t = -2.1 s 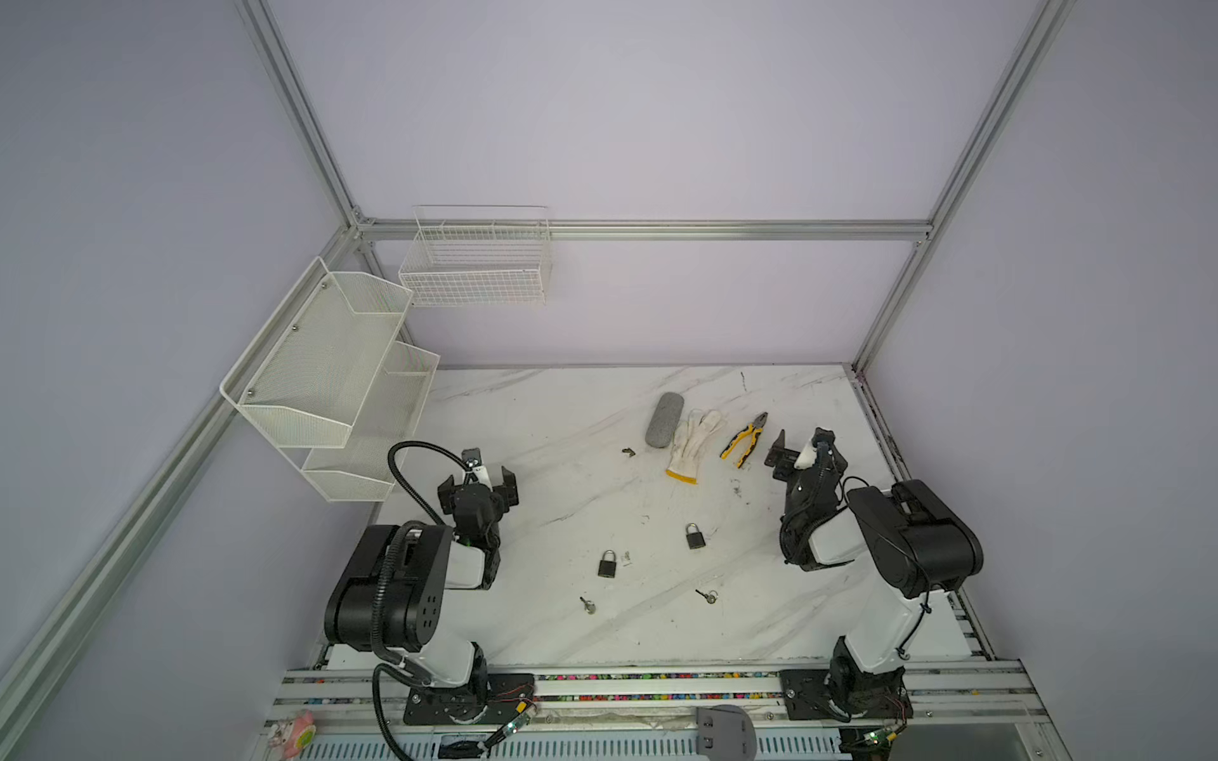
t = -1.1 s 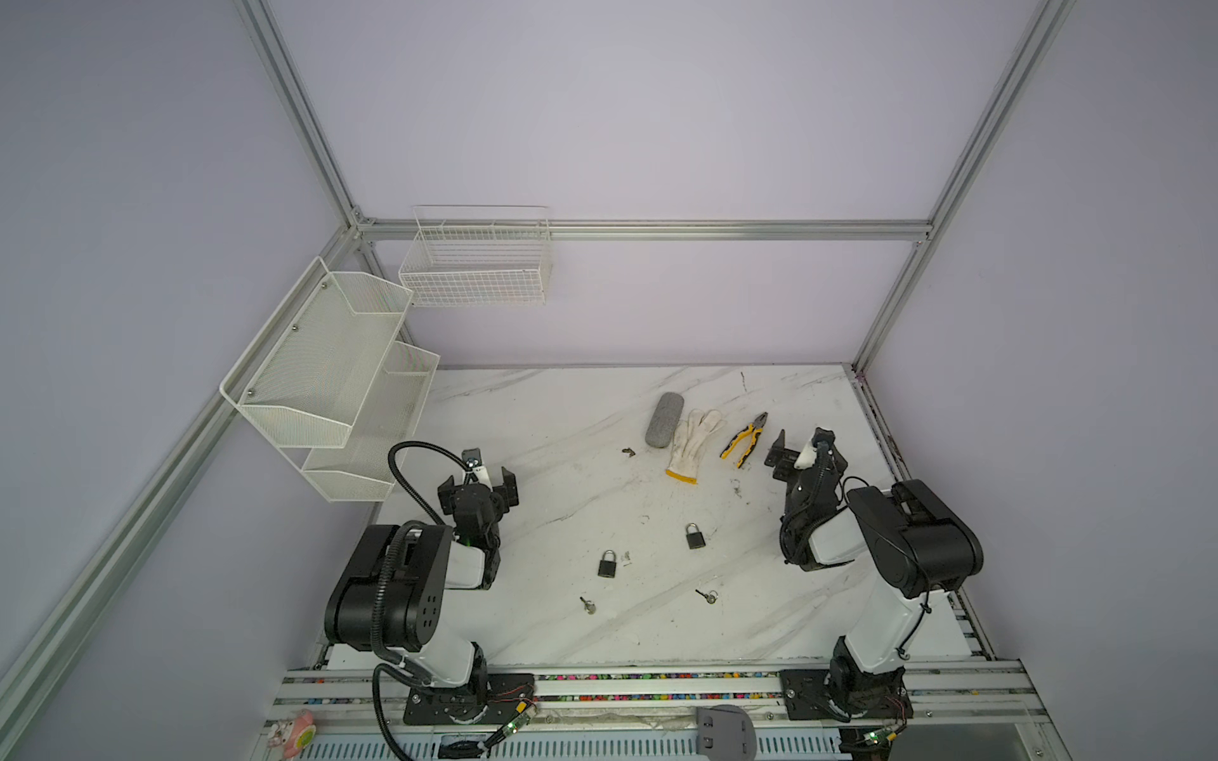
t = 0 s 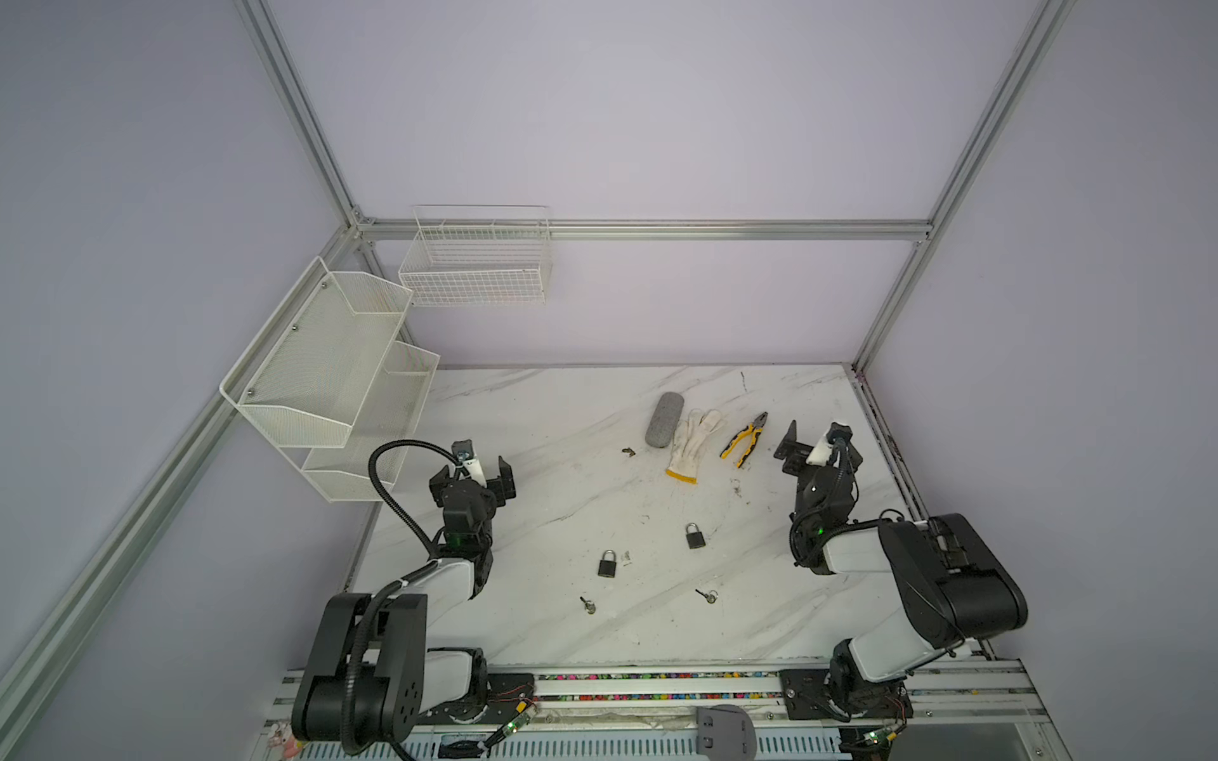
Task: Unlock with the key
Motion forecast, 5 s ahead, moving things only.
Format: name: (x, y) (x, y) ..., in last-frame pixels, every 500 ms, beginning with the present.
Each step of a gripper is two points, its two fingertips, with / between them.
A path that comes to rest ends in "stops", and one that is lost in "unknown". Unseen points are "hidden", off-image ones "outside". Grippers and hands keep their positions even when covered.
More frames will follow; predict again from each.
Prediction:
robot's left gripper: (450, 467)/(500, 460) (463, 463)/(506, 443) (517, 485)/(555, 468) (573, 524)/(613, 514) (593, 550)/(636, 543) (594, 555)/(637, 548) stops
robot's right gripper: (792, 424)/(840, 436) (780, 389)/(822, 405) (710, 434)/(752, 439) (682, 492)/(727, 492) (692, 550)/(730, 554) (699, 580)/(723, 586) (705, 588)/(721, 592) (713, 590)/(721, 592) (712, 593)/(730, 598) (708, 602)/(725, 605) (710, 603)/(725, 605)

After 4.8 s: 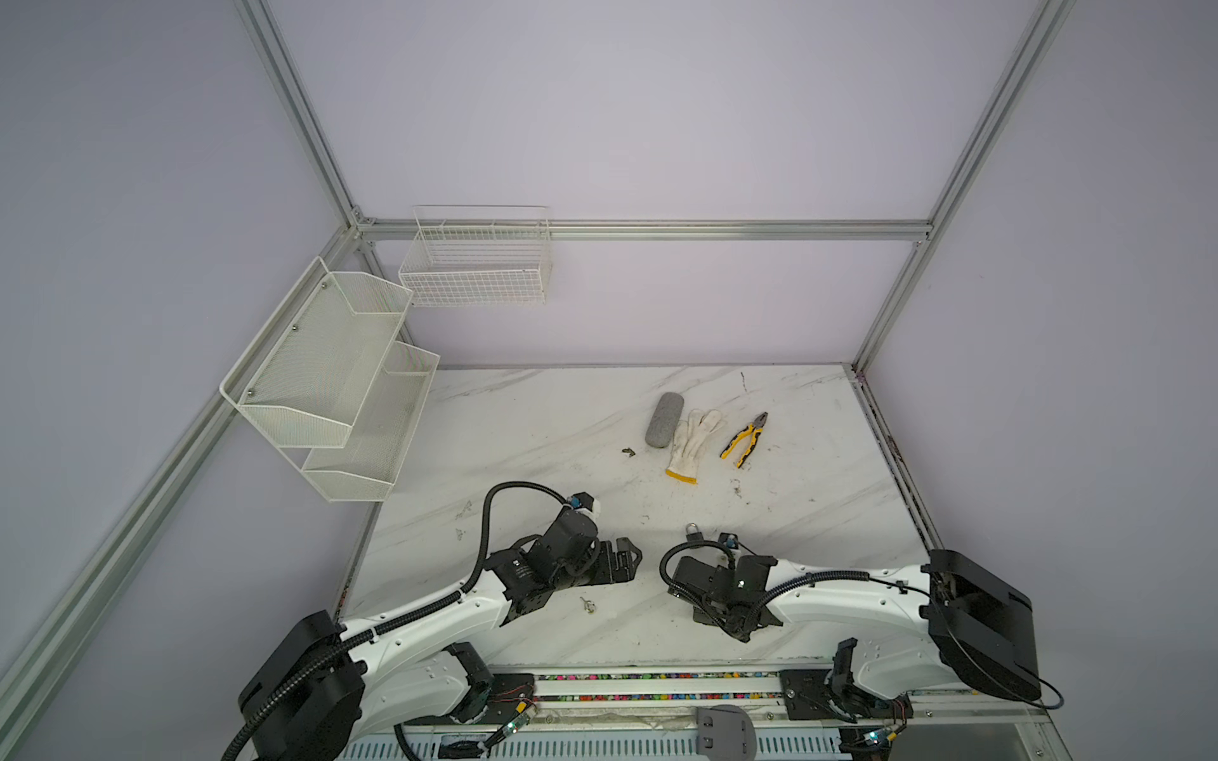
robot's left gripper: (598, 560)/(641, 555) (597, 561)/(640, 556) (597, 561)/(640, 556) (597, 562)/(640, 557) (597, 562)/(640, 557) (598, 537)/(642, 539) (612, 466)/(653, 496) (645, 463)/(673, 493) (657, 468)/(674, 487) (664, 467)/(674, 478) (669, 469)/(673, 473)
robot's right gripper: (710, 604)/(724, 607) (712, 599)/(726, 601) (713, 596)/(728, 598) (715, 596)/(725, 598) (720, 595)/(722, 595) (690, 530)/(692, 531) (682, 469)/(684, 470) (676, 455)/(678, 456) (671, 455)/(673, 456) stops

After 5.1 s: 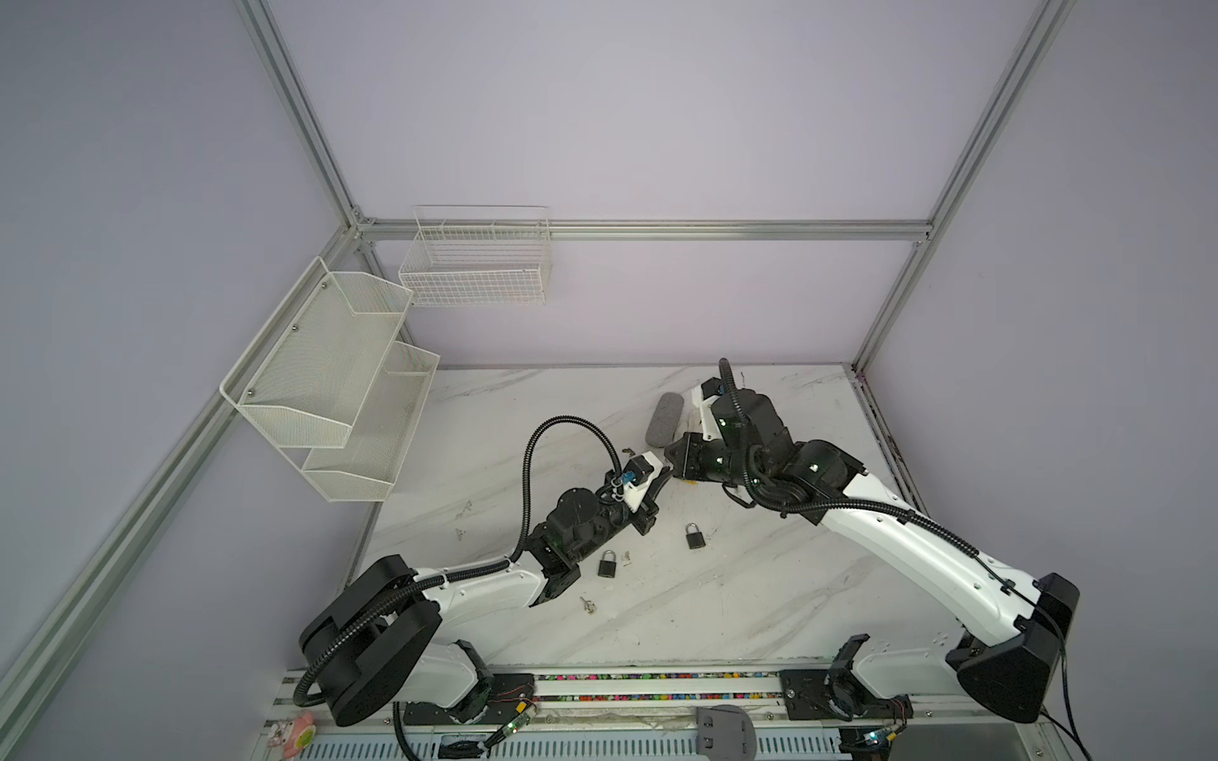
small key with ring: (668, 464) (668, 462) (662, 455) (664, 453) (668, 453) (668, 450) (665, 443) (658, 430) (649, 417) stops
robot's left gripper: (669, 469)/(673, 473) (668, 463)/(669, 465) (662, 457)/(663, 459) (663, 455)/(664, 457) (663, 454)/(664, 456) (662, 452)/(663, 453) (649, 435)/(671, 460) (611, 429)/(646, 444) (614, 418)/(628, 411) (633, 404)/(639, 400) (636, 405)/(640, 401)
robot's right gripper: (667, 451)/(668, 451) (668, 449)/(671, 449) (661, 444)/(679, 451) (660, 448)/(671, 453) (663, 451)/(667, 453) (666, 450)/(668, 451) (668, 439)/(669, 441) (668, 430)/(669, 432) (656, 415)/(657, 416) (650, 414)/(650, 415) (644, 415)/(645, 416)

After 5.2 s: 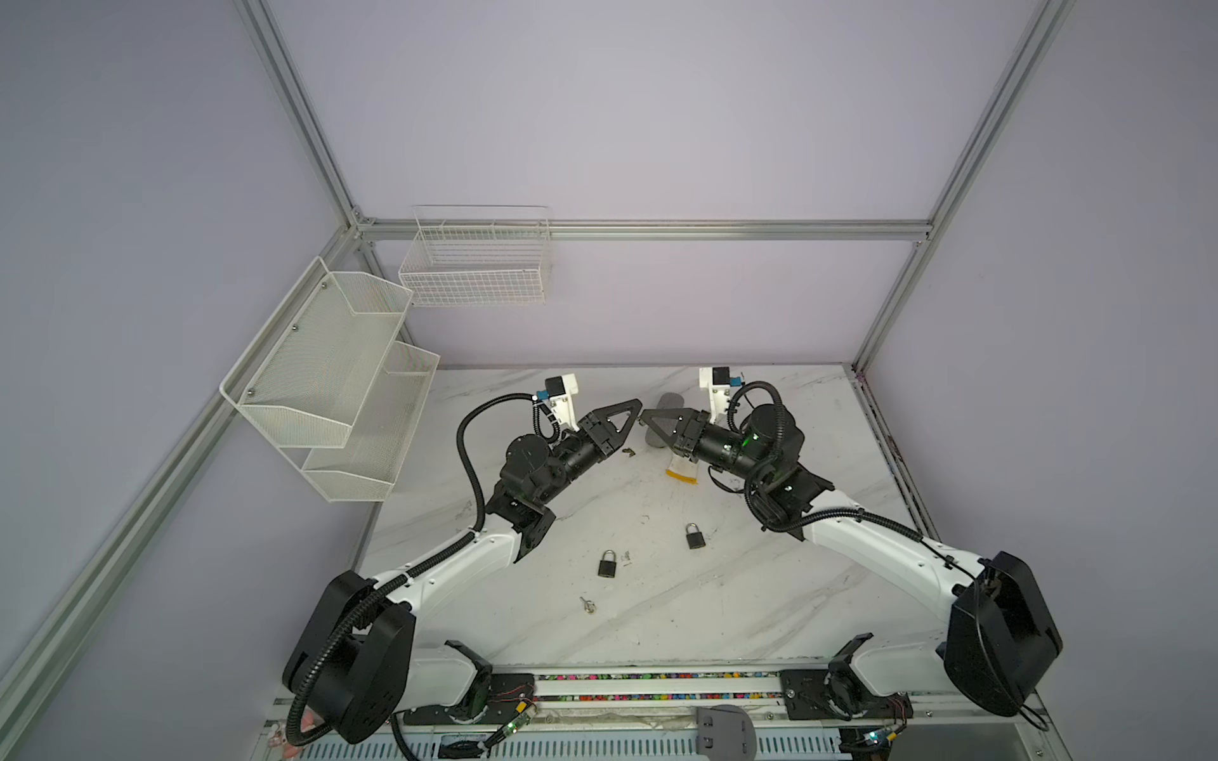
small key with ring: (638, 417) (637, 417) (640, 419) (645, 426) (657, 435) (659, 432) (663, 429) (683, 425) (717, 439) (730, 447) (734, 448)
robot's left gripper: (637, 407)/(640, 403) (638, 407)/(639, 406) (636, 410)/(637, 410) (648, 418)/(649, 419) (659, 426)/(660, 427) (662, 423)/(663, 424) (662, 421)/(663, 422) (634, 411)/(661, 415) (648, 528)/(686, 528) (678, 535)/(713, 538) (677, 532)/(705, 537)
robot's right gripper: (643, 415)/(644, 415) (643, 412)/(644, 412) (649, 408)/(654, 412) (666, 427)/(671, 427) (659, 442)/(661, 440) (656, 443)/(657, 442) (657, 441)/(657, 441) (689, 424)/(690, 424) (722, 444)/(723, 444) (737, 450)/(739, 451) (740, 448)/(742, 449)

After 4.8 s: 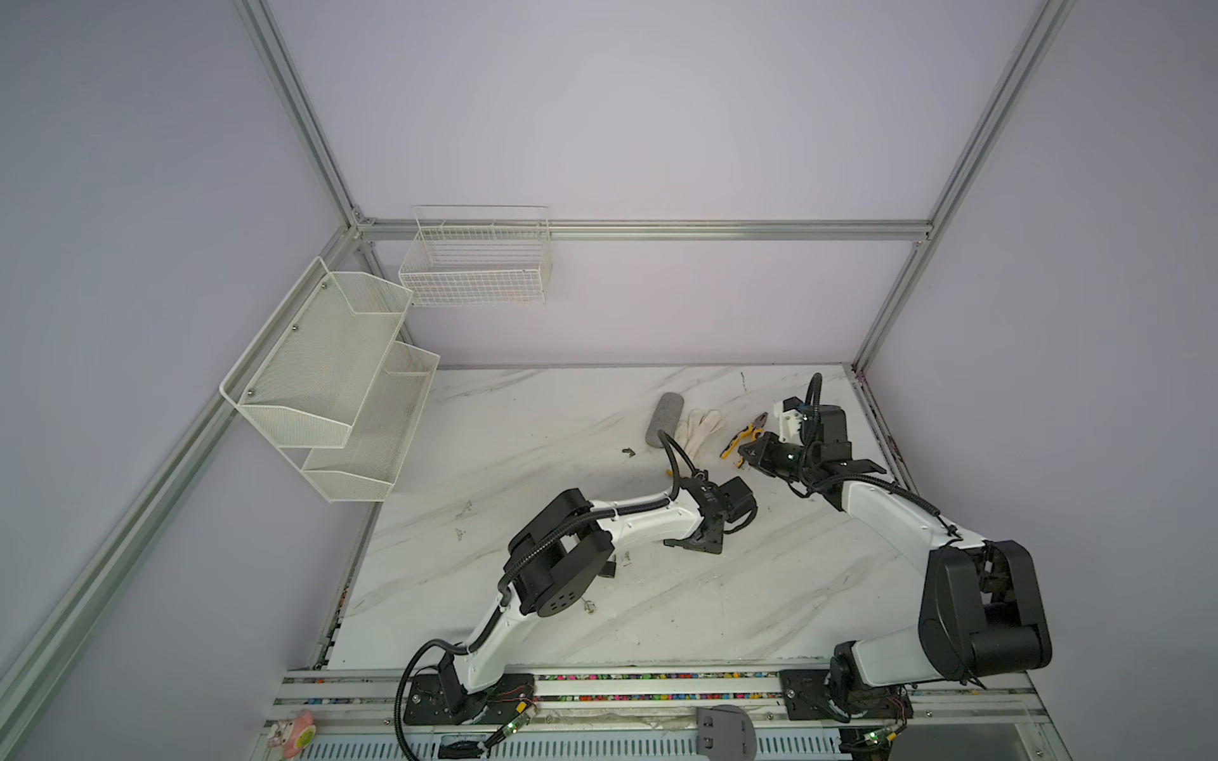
small key with ring: (735, 447) (733, 449) (733, 451) (732, 451) (726, 453) (693, 471) (629, 507) (622, 503) stops
robot's left gripper: (677, 534)/(708, 539) (676, 536)/(701, 541) (679, 540)/(702, 544) (679, 539)/(698, 543) (680, 538)/(694, 540) (628, 479)/(643, 476) (610, 481)/(624, 476) stops
robot's right gripper: (740, 449)/(742, 450) (739, 451)/(740, 452) (738, 454)/(739, 454) (737, 454)/(739, 455) (736, 455)/(737, 456) (696, 472)/(697, 473) (627, 518)/(628, 518) (619, 512)/(620, 513) stops

